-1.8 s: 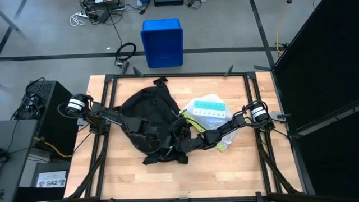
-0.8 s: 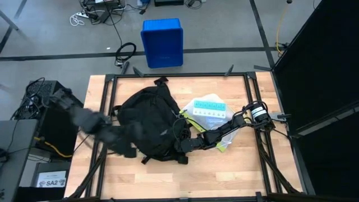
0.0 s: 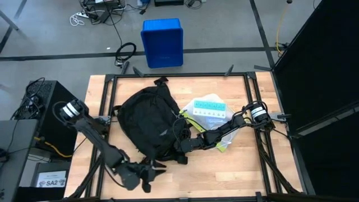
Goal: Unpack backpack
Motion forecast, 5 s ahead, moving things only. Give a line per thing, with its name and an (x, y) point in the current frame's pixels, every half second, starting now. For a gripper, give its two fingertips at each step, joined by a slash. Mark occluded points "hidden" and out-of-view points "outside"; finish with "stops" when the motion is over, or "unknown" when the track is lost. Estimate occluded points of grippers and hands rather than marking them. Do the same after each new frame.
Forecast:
left gripper: (167, 166)/(166, 171) (170, 159)/(172, 167) (169, 148)/(174, 156) (168, 142)/(173, 149) (169, 142)/(173, 147) (170, 140)/(172, 143) (166, 134)/(168, 136) (165, 134)/(168, 136) (156, 126)/(158, 128) stops

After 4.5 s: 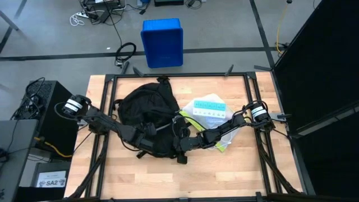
black backpack: (152, 119) (153, 121) (148, 122) (144, 125) (140, 120) (142, 122) (152, 130) (156, 134) (156, 135) (157, 137) (153, 136)
left gripper: (158, 128)/(159, 130) (158, 127)/(159, 130) (145, 131)/(146, 134) (142, 140)/(142, 142) (130, 124)/(131, 126) (131, 123)/(132, 125) (137, 131)/(138, 133) (141, 136)/(141, 138) (145, 140)/(145, 143) (146, 142)/(146, 145) (149, 139)/(150, 147)
right gripper: (171, 144)/(172, 146) (172, 146)/(173, 149) (173, 148)/(173, 150) (173, 148)/(173, 150) (172, 144)/(173, 146) (173, 143)/(174, 148) (168, 139)/(169, 149) (161, 133)/(162, 143) (158, 130)/(159, 140) (159, 136)/(160, 141) (164, 138)/(164, 141)

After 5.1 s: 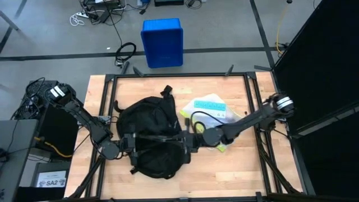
black backpack: (152, 136) (151, 136) (151, 136) (151, 136) (152, 136) (152, 134) (153, 133) (152, 129) (149, 124) (145, 118) (142, 113)
gray smartphone: (159, 138) (178, 128) hidden hidden (197, 142) stops
left gripper: (150, 138)/(150, 148) (150, 137)/(151, 149) (150, 136)/(151, 148) (149, 134)/(150, 147) (149, 133)/(150, 144) (152, 130)/(153, 140) (155, 128)/(156, 136) (157, 120)/(157, 125) (159, 118)/(159, 123) (162, 118)/(162, 123) (165, 118)/(164, 123)
right gripper: (165, 138)/(165, 141) (188, 132)/(188, 135) (193, 134)/(195, 139) (187, 134)/(188, 143) (182, 133)/(181, 144) (178, 128)/(178, 137) (174, 123)/(174, 129) (174, 114)/(174, 117) (174, 114)/(174, 117) (172, 117)/(172, 119) (171, 120)/(171, 122)

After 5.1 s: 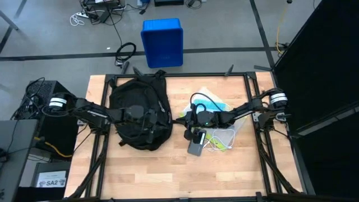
right gripper: (171, 120)/(171, 122) (170, 119)/(170, 121) (170, 119)/(170, 121) (170, 119)/(170, 121) (170, 118)/(170, 121) (170, 118)/(170, 121) (176, 113)/(174, 119) (184, 109)/(180, 117) (187, 107)/(183, 117) (189, 107)/(186, 116) (191, 107)/(189, 116)

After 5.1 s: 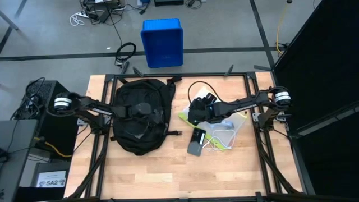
translucent pouch with yellow-green zipper: (212, 118) (212, 118) (212, 118) (212, 118) (213, 118) (213, 119) (213, 119) (213, 119) (213, 119) (210, 116) (200, 107)
left gripper: (167, 113)/(165, 123) (156, 118)/(154, 129) (151, 123)/(149, 133) (154, 128)/(152, 137) (155, 131)/(152, 141) stops
right gripper: (192, 107)/(190, 116) (197, 100)/(197, 110) (203, 93)/(206, 101) (205, 91)/(213, 96) (205, 95)/(212, 97) (204, 93)/(211, 95) (204, 91)/(209, 94) (205, 91)/(209, 93) (205, 91)/(208, 93) (202, 88)/(205, 90) (194, 79)/(196, 81)

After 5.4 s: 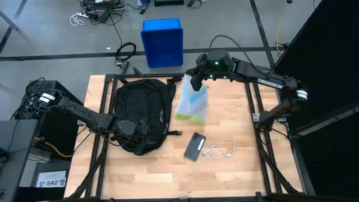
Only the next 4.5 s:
translucent pouch with yellow-green zipper: (192, 99) (185, 110) (181, 123) (184, 134) (186, 136) stops
left gripper: (155, 131)/(152, 141) (155, 131)/(152, 141) (155, 131)/(152, 140) (156, 130)/(154, 140) (157, 130)/(156, 138) (158, 130)/(158, 133) stops
right gripper: (187, 72)/(188, 74) (187, 98)/(187, 100) (188, 130)/(189, 133) (191, 157)/(193, 159) (194, 160)/(196, 162) (192, 160)/(195, 164) (185, 157)/(188, 168) (174, 154)/(175, 169) (167, 149)/(167, 162) (167, 150)/(168, 162)

